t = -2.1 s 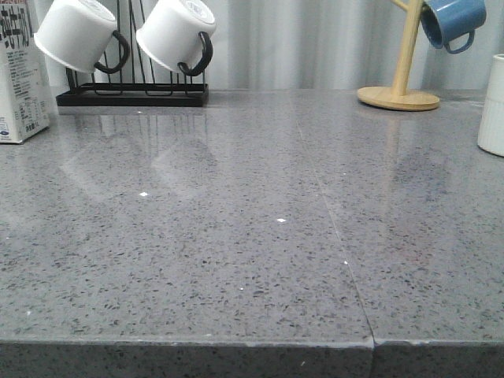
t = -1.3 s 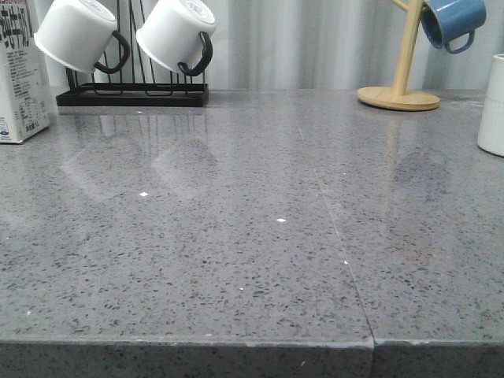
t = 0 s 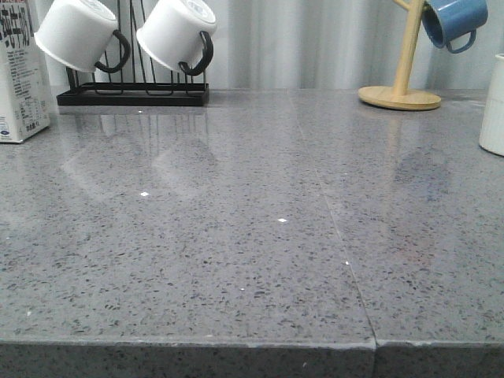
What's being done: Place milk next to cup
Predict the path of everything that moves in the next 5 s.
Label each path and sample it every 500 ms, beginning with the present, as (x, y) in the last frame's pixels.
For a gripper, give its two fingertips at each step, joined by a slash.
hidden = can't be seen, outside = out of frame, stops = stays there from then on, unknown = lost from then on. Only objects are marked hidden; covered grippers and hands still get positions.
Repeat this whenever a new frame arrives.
white HOME mug: (497, 106) (497, 106) (497, 106) (497, 106) (497, 106) (501, 119) (402, 79) (322, 73) (282, 110) stops
robot's right gripper: outside outside outside outside outside outside (470, 49)/(474, 49) (318, 93)/(321, 92) (313, 108)/(321, 107) (320, 100)/(344, 97) (419, 100)/(421, 99)

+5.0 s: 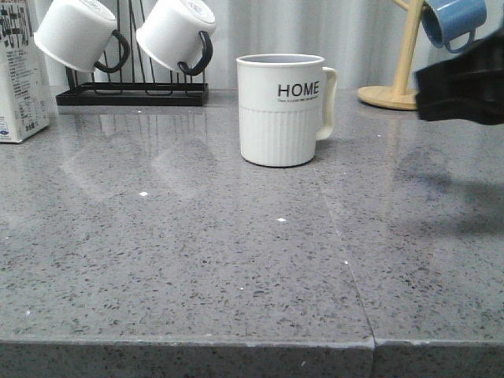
blue and white milk carton: (16, 71) (16, 71) (16, 71) (16, 71) (16, 71) (25, 69) (72, 62) (124, 58) (182, 68) (188, 77) (192, 80)
robot's left gripper: outside outside outside outside outside outside outside (85, 10)/(128, 3) (156, 18)/(201, 11) (157, 32)/(211, 25) (150, 29)/(209, 21)
robot's right gripper: (419, 100)/(421, 99) outside outside outside outside outside outside stops

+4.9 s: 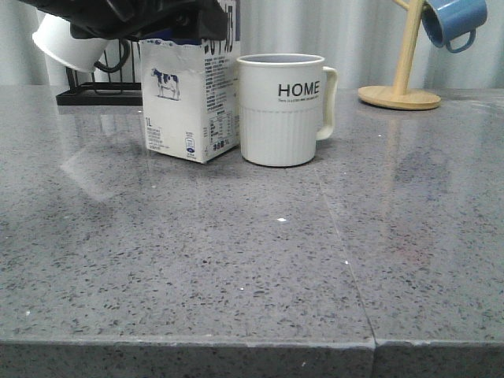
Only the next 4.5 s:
robot's left gripper: (156, 35)/(215, 28) outside outside outside outside outside outside stops

